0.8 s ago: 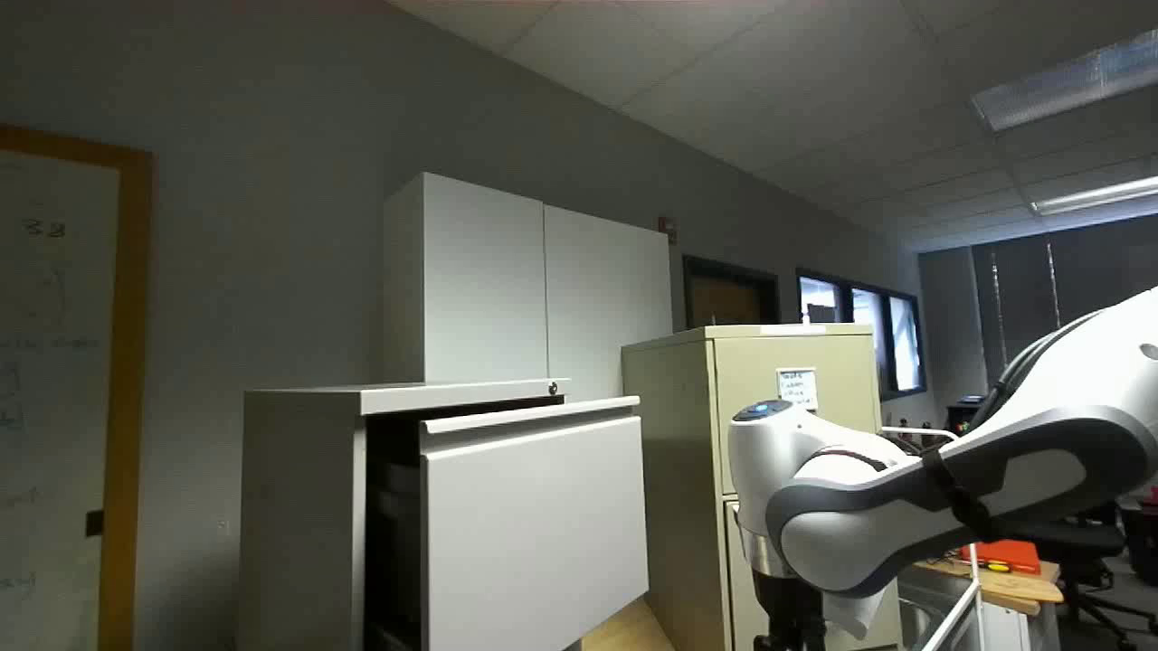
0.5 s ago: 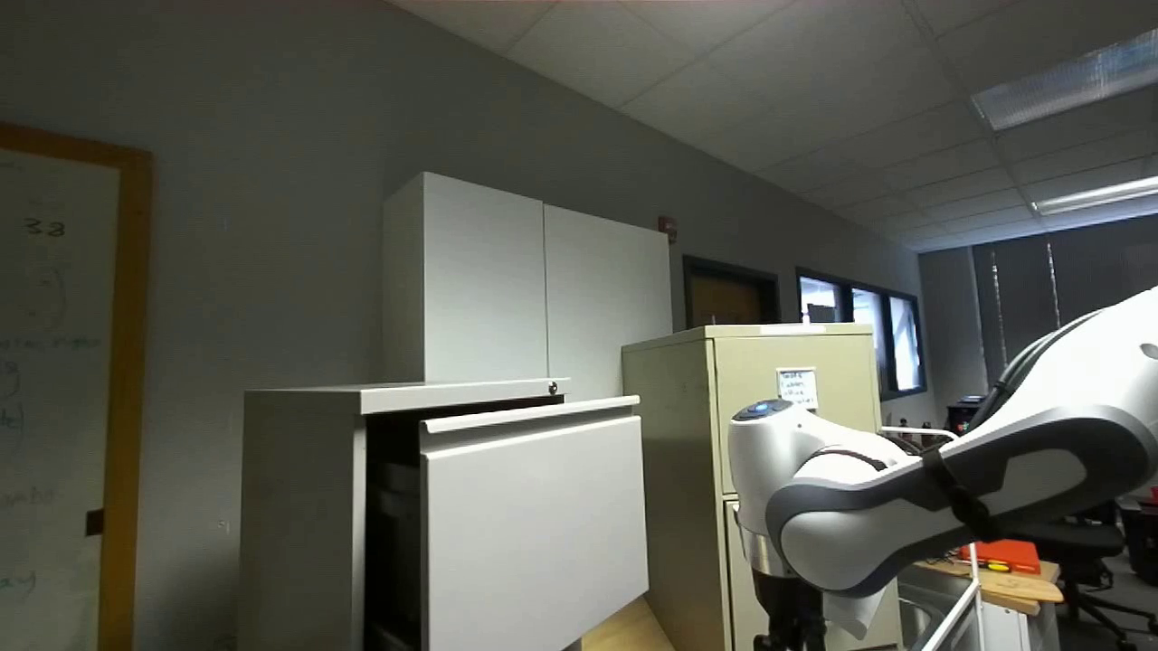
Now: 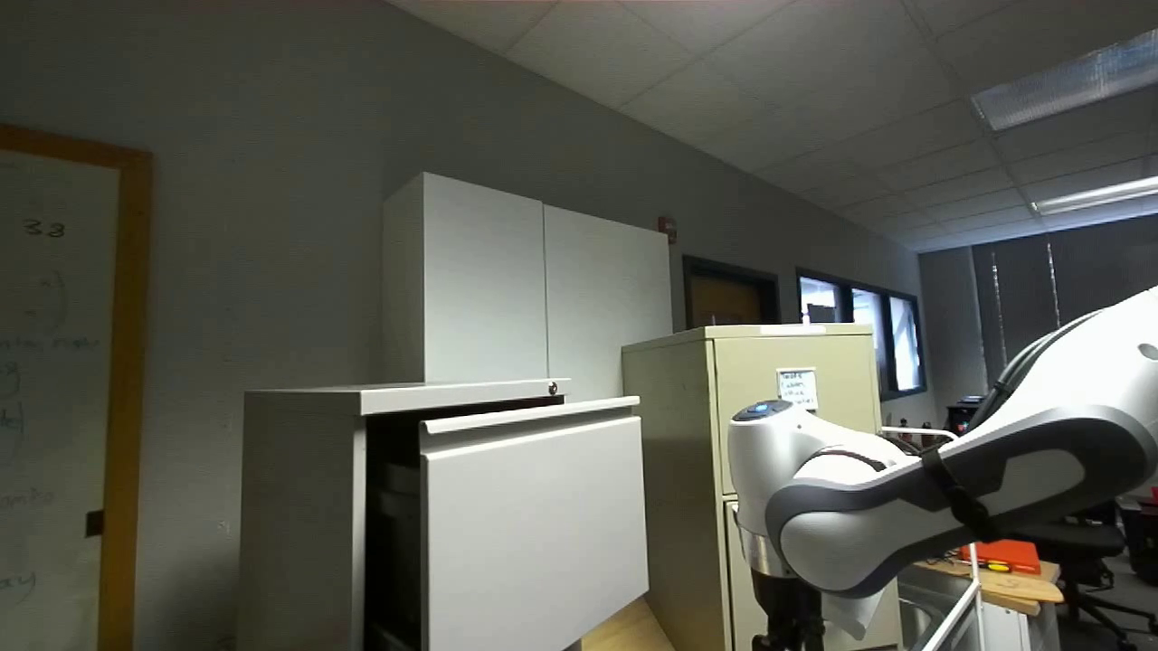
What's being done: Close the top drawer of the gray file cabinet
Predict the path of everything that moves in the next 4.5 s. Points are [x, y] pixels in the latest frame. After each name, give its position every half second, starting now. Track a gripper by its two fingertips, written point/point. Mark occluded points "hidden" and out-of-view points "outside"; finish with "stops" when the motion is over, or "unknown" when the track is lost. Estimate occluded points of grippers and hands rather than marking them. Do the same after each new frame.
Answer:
gray file cabinet drawer: [521, 526] [521, 526] [521, 526] [521, 526] [521, 526] [521, 526] [517, 525] [503, 523] [486, 520] [469, 518]
gripper: outside [774, 617]/outside [694, 550]/[656, 574] [627, 481]/[617, 486] [583, 442]/[583, 442] [555, 439]/[554, 439] [529, 437]/[529, 437] [506, 430]/[505, 430] [477, 429]/[476, 429] [469, 431]/[469, 431]

